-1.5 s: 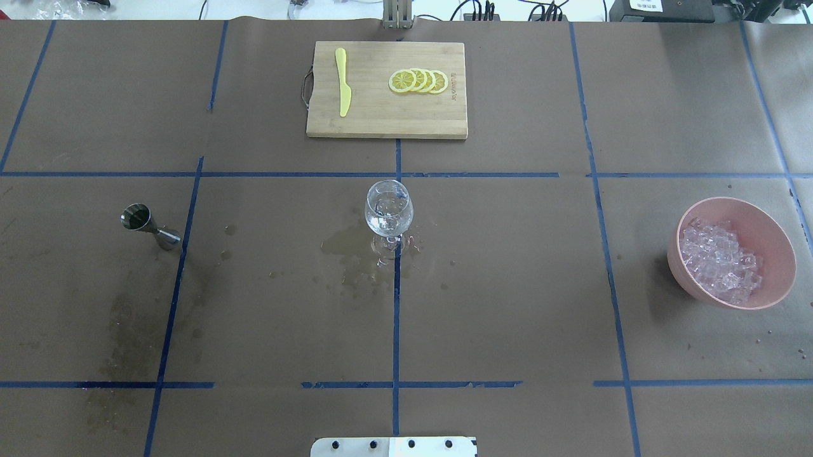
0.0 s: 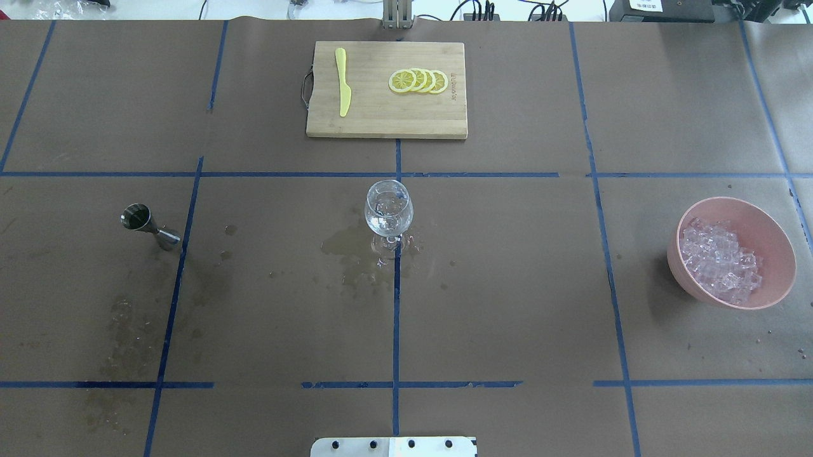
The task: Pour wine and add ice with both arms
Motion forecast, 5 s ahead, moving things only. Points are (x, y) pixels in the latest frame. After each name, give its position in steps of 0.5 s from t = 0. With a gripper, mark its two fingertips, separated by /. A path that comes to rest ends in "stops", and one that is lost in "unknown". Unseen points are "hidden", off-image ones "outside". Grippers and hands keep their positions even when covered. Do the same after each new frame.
robot's left gripper: outside/(2, 135) (26, 163)/(72, 174) (82, 228)/(133, 234) (76, 270)/(130, 268) (85, 275)/(138, 271) (109, 257)/(160, 253) (126, 251)/(176, 249) (127, 240)/(174, 237) (122, 229)/(170, 226) (124, 224)/(166, 221) (132, 223)/(171, 220)
robot's right gripper: outside outside (809, 160)/outside (807, 160)/outside (807, 163)/outside (812, 171)/outside stops

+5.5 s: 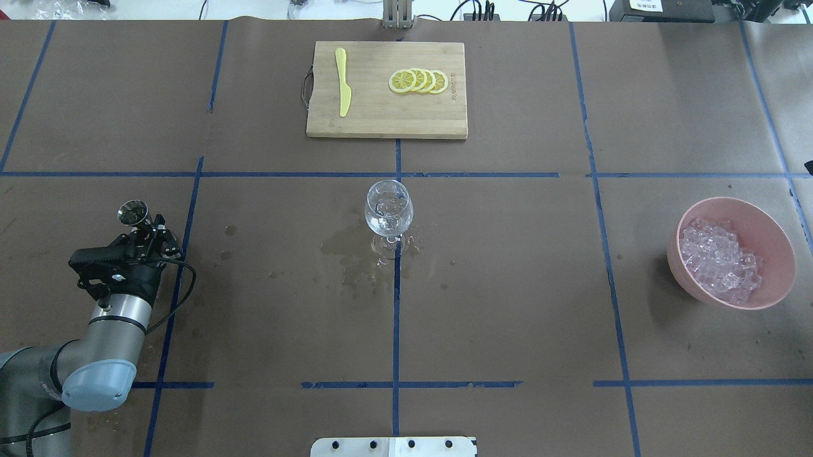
steel jigger: (147, 225) (144, 203) (180, 191) (254, 191) (295, 197) (318, 199) (342, 200) (352, 199) (350, 197) (346, 182) (347, 175)
robot's left gripper: (147, 218)/(163, 216) (149, 194)/(160, 195) (178, 182)/(190, 184) (269, 186)/(280, 191) (299, 188)/(309, 195) (318, 188)/(327, 196) (342, 188)/(352, 197) (351, 189)/(358, 199) (350, 180)/(355, 191) (345, 165)/(349, 176) (347, 158)/(351, 170)
robot's right gripper: (810, 168)/outside (810, 167)/outside (811, 167)/outside outside outside outside outside outside outside outside outside

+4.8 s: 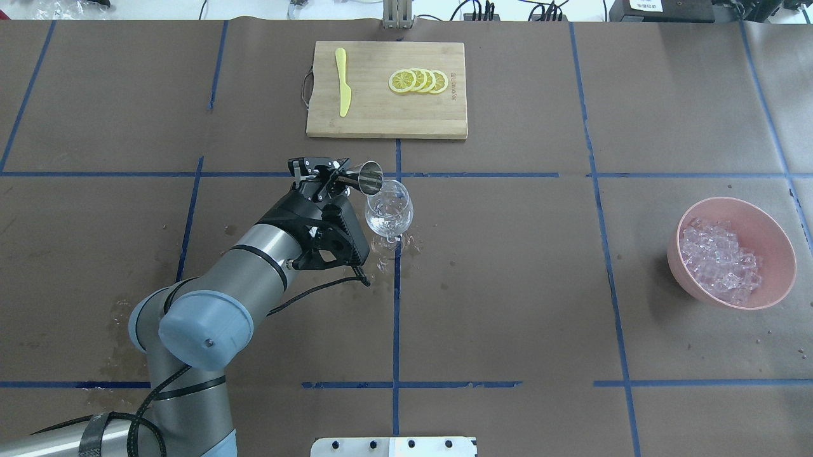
steel jigger: (346, 178) (348, 170) (351, 162) (352, 149) (347, 142) (342, 136) (270, 157) (179, 185) (110, 210) (80, 234) (87, 257)
robot's left gripper: (346, 161)/(351, 172) (347, 152)/(350, 163) (349, 142)/(351, 153) (350, 130)/(350, 141) (351, 130)/(349, 140) (349, 118)/(348, 129) (290, 127)/(297, 138) (189, 167)/(200, 175) (95, 203)/(106, 208) (97, 227)/(107, 231) (101, 249)/(111, 252)

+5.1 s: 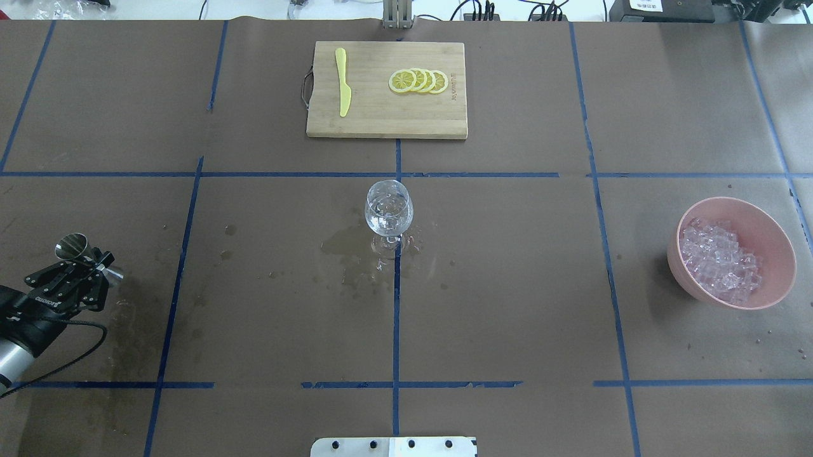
steel jigger: (88, 260) (90, 273) (90, 280) (93, 284) stops
robot's left gripper: (102, 251)/(112, 254) (103, 264)/(113, 267) (104, 273)/(114, 276) (105, 275)/(115, 278) (101, 275)/(119, 280) (90, 276)/(120, 289) (72, 287)/(114, 310) (22, 301)/(60, 331) outside outside outside

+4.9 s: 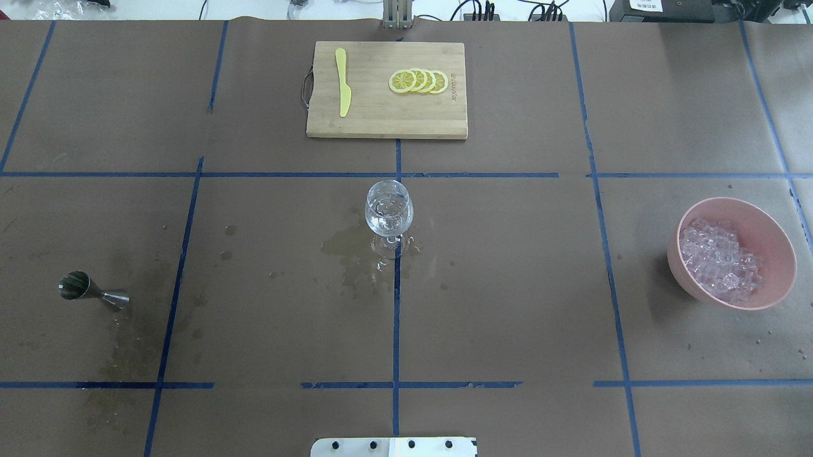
clear ice cube: (714, 261) (714, 261) (714, 261) (714, 261) (714, 261) (714, 261) (714, 236) (649, 195) hidden hidden hidden
robot's right gripper: outside (803, 226)/outside (743, 256)/(791, 249) (714, 257)/(760, 251) (707, 261)/(748, 255) (710, 262)/(737, 258) (720, 243)/(734, 241) (652, 189)/(666, 189) (486, 200)/(502, 203) (405, 197)/(422, 200) (372, 194)/(388, 198)

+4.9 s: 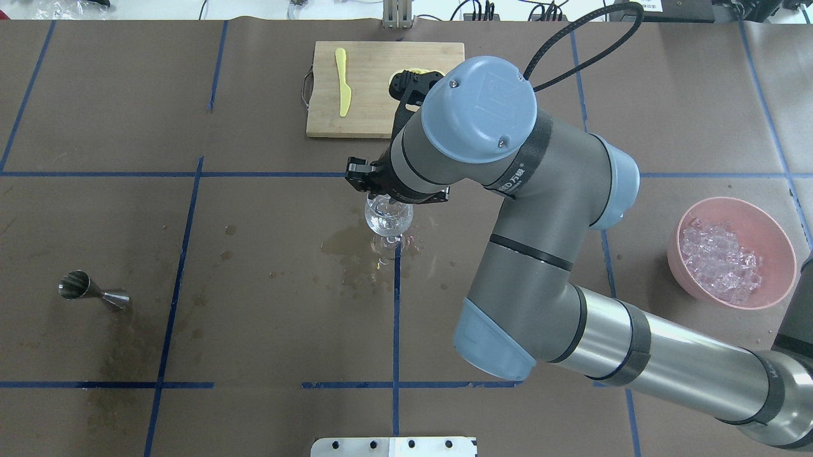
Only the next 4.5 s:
robot's right gripper: (373, 193)/(390, 197) (373, 196)/(390, 199) (372, 187)/(403, 195) (410, 154)/(466, 170) (567, 131)/(620, 132) (699, 137)/(748, 127) (794, 154)/outside outside outside outside

